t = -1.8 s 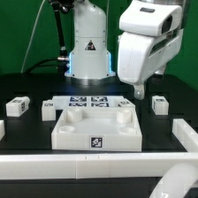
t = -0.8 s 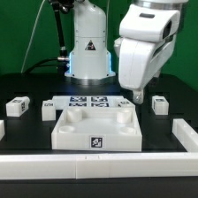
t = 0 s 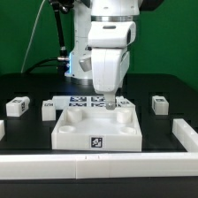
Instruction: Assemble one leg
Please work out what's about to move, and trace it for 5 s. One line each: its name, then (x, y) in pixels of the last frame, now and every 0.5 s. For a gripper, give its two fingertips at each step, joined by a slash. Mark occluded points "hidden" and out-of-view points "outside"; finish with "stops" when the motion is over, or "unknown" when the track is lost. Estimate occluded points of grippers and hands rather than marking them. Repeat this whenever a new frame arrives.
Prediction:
white square tabletop: (97, 127) (97, 127) (97, 128) (97, 129) (95, 129) (91, 129) (104, 134) (112, 136) (133, 138) (144, 139) (144, 140)
gripper: (111, 107)/(116, 97) (110, 111)/(112, 100) (101, 121)/(105, 109) (97, 122)/(100, 113) (98, 118)/(99, 116) (98, 118)/(99, 117) (105, 122)/(105, 120) (108, 123)/(108, 122) (130, 125)/(130, 124) (135, 128)/(135, 127) (137, 132)/(133, 123)

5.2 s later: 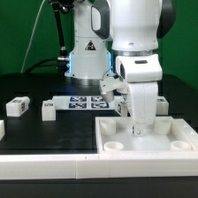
white table leg with tags: (160, 105) (160, 105) (160, 105) (160, 105) (160, 105) (160, 105) (160, 105) (160, 105) (160, 105) (160, 105) (161, 100)
gripper: (137, 134)/(132, 122) (138, 133)/(132, 121) (144, 107)/(141, 98) (138, 109)/(147, 100) (141, 106)/(164, 100) (150, 102)/(179, 99) (155, 101)/(183, 99) (152, 99)/(178, 97) (149, 101)/(175, 100) (148, 103)/(173, 102) (153, 103)/(168, 102)

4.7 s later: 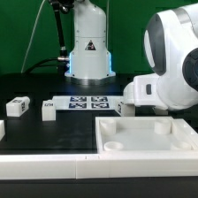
white table leg with tags: (160, 105) (162, 97) (165, 88) (167, 80) (170, 75) (174, 76) (177, 77) (179, 79) (180, 89) (182, 100) (184, 110)
gripper: (148, 103)/(173, 102) (155, 103)/(166, 102) (156, 99)/(167, 99) (161, 70)/(173, 69) (159, 72)/(172, 70) (166, 68)/(178, 67) (168, 74)/(181, 72) (170, 77)/(184, 75) (169, 87)/(184, 84) (174, 101)/(190, 98) (173, 104)/(189, 101)

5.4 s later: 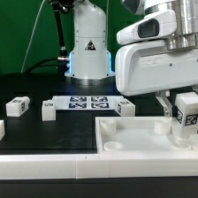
white table leg with tags: (186, 118) (185, 120) (185, 123) (184, 124) (183, 125) (183, 125) (183, 125) (183, 125) (181, 125) stops
gripper: (175, 115)/(191, 112) (175, 122)/(191, 119) (173, 123)/(189, 120) (172, 123)/(188, 121) (162, 125)/(196, 119) (162, 125)/(196, 119) (162, 122)/outside (161, 120)/outside (170, 118)/(192, 114) (172, 117)/(190, 116) (173, 115)/(190, 118)

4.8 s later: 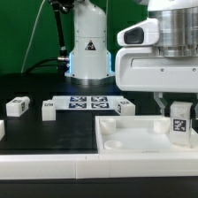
gripper: (172, 116)/(190, 117) (175, 114)/(189, 119) (176, 114)/(188, 120) (166, 113)/outside (166, 117)/outside (165, 120)/outside (175, 119)/(192, 117) (173, 118)/(192, 119) (175, 118)/(191, 122) (179, 117)/(188, 123) (175, 115)/(195, 125)

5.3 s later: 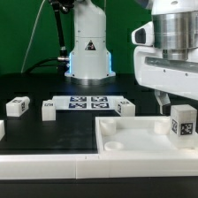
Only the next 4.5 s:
gripper: (169, 115)/outside (166, 118)/outside (163, 123)/outside (172, 123)/(194, 120) (172, 122)/(191, 122) (172, 121)/(189, 124) (180, 120)/(189, 125) (181, 120)/(188, 126) (172, 118)/outside (169, 120)/outside

